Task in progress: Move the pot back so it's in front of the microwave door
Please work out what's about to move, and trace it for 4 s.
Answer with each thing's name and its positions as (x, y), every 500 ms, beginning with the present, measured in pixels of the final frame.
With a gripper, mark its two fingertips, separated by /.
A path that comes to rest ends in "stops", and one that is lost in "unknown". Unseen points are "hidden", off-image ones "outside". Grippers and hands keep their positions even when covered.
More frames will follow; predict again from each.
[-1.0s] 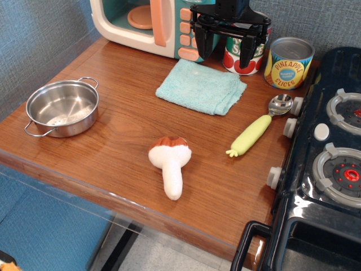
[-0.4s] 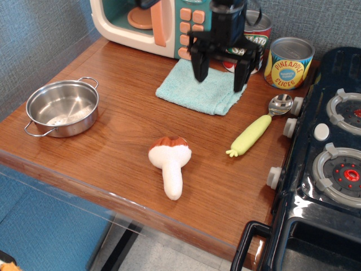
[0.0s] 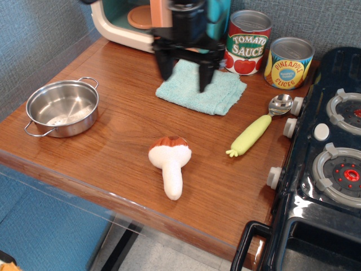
steel pot: (63, 108) (63, 108) (63, 108) (65, 107) (70, 104) (77, 86) (85, 67) (87, 69) (89, 71)
black robot gripper: (166, 80)/(202, 92) (112, 90)/(148, 100) (69, 98)/(105, 108) (79, 109)/(106, 117) (96, 115)/(107, 119) (100, 95)/(110, 99) (104, 75)/(113, 78) (112, 58)/(132, 65) (120, 42)/(152, 51)

